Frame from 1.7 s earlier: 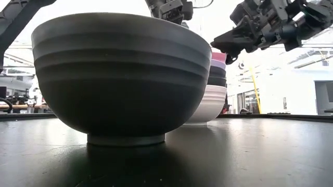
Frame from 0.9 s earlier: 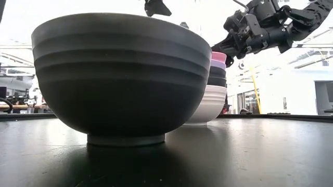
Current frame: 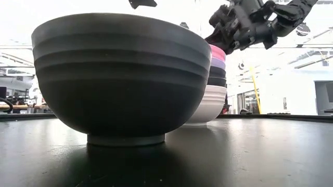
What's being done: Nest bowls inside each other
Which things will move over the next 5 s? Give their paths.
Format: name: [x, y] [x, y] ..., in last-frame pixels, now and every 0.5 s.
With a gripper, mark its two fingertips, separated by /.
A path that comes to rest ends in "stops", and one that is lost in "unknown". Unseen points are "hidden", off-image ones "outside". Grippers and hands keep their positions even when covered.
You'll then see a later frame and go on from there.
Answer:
left gripper: [134, 8]/[157, 6] [112, 3]/[132, 2] outside outside outside outside [94, 9]/[114, 3] [78, 12]/[95, 1] [67, 18]/[82, 5] [64, 24]/[80, 11] [63, 25]/[78, 13]
right gripper: [201, 42]/[213, 59] [199, 41]/[215, 59] [193, 35]/[209, 56] [187, 31]/[203, 53] [181, 29]/[195, 51] [174, 28]/[187, 50] [170, 30]/[182, 50] [169, 37]/[181, 54] [169, 41]/[181, 57] [169, 40]/[180, 56] [172, 40]/[183, 55]

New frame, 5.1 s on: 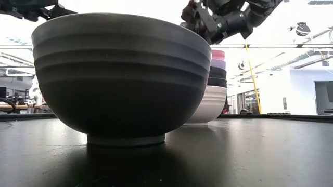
right gripper: [174, 41]/[185, 56] [172, 45]/[182, 59] [197, 37]/[208, 55] [201, 43]/[214, 60] [204, 46]/[217, 63] [203, 45]/[215, 61] [194, 33]/[210, 50] [199, 27]/[216, 48] [219, 18]/[227, 43] [242, 22]/[252, 51] [267, 12]/[260, 44]

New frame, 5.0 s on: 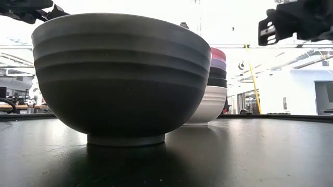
left gripper: [58, 28]/[73, 16] [58, 28]/[73, 16] [59, 25]/[70, 32] [57, 28]/[71, 38] [58, 42]/[72, 48] stops
right gripper: [267, 12]/[260, 44] [272, 0]/[261, 38] [262, 0]/[252, 13] [268, 0]/[258, 9] outside outside [203, 0]/[208, 12] [178, 3]/[192, 18] [178, 8]/[173, 4] [191, 28]/[162, 9] [207, 51]/[154, 21]

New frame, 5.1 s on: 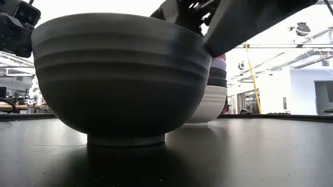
dark gray ribbed bowl: [122, 79] [128, 83] [125, 53] [150, 13] [179, 5] [192, 13] [197, 23] [196, 35] [193, 52] [189, 57] [189, 56]
left gripper: [58, 43]/[73, 49] [58, 43]/[73, 49] [58, 43]/[73, 49] [59, 44]/[73, 50] [61, 49]/[73, 53] [62, 52]/[73, 56] stops
right gripper: [210, 56]/[152, 23] [172, 75]/[152, 53] [144, 44]/[141, 29] outside outside [201, 5]/[197, 1] [205, 16]/[201, 7] [204, 26]/[200, 18] [199, 42]/[195, 34] [193, 47]/[191, 39] [188, 45]/[189, 38]

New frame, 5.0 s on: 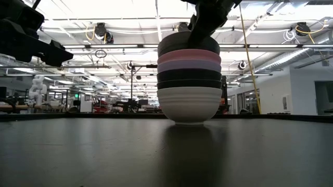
dark gray ribbed bowl: [189, 56] [188, 58] [190, 64] [189, 64] [189, 64] [189, 64] [189, 64] [189, 64] [189, 64] [189, 65] [191, 66]
pink bowl: [189, 72] [189, 73] [190, 78] stops
left gripper: [62, 52]/[73, 56] [62, 52]/[73, 56] [62, 52]/[73, 56] [62, 51]/[73, 56] [55, 45]/[73, 54] [51, 40]/[73, 52] stops
right gripper: [188, 45]/[189, 38] [188, 48]/[189, 41] [192, 55]/[194, 48] [193, 55]/[196, 48] [192, 54]/[197, 47] [190, 49]/[197, 45] [192, 44]/[198, 41] [194, 39]/[200, 37] [194, 41]/[200, 40] [196, 50]/[201, 47] [191, 55]/[197, 51]

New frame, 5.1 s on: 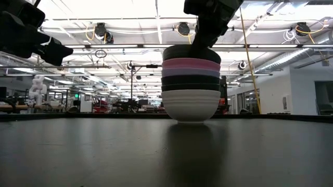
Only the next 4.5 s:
dark gray ribbed bowl: [191, 66] [202, 69] [202, 68] [200, 68] [200, 68] [200, 68] [203, 70] stops
pink bowl: [191, 79] [202, 81] [202, 81] [200, 80] [200, 80] [200, 80] [203, 81] stops
lavender bowl: [191, 87] [202, 88] [202, 88] [200, 88] [200, 88] [200, 88] [203, 88] stops
black bowl: [191, 94] [202, 94] [202, 94] [200, 94] [200, 94] [200, 94] [203, 94] stops
black bowl: [191, 101] [202, 101] [202, 101] [200, 101] [200, 101] [200, 101] [203, 101] stops
white ribbed bowl: [191, 106] [202, 106] [203, 106] [201, 106] [201, 106] [201, 106] [204, 106] stops
right gripper: [189, 56]/[195, 51] [202, 59]/[206, 54] [201, 58]/[206, 53] [190, 47]/[196, 45] [174, 32]/[178, 34] [170, 50]/[175, 52] [173, 59]/[179, 60] [192, 38]/[196, 41] [209, 49]/[213, 51] [215, 53]/[219, 55]

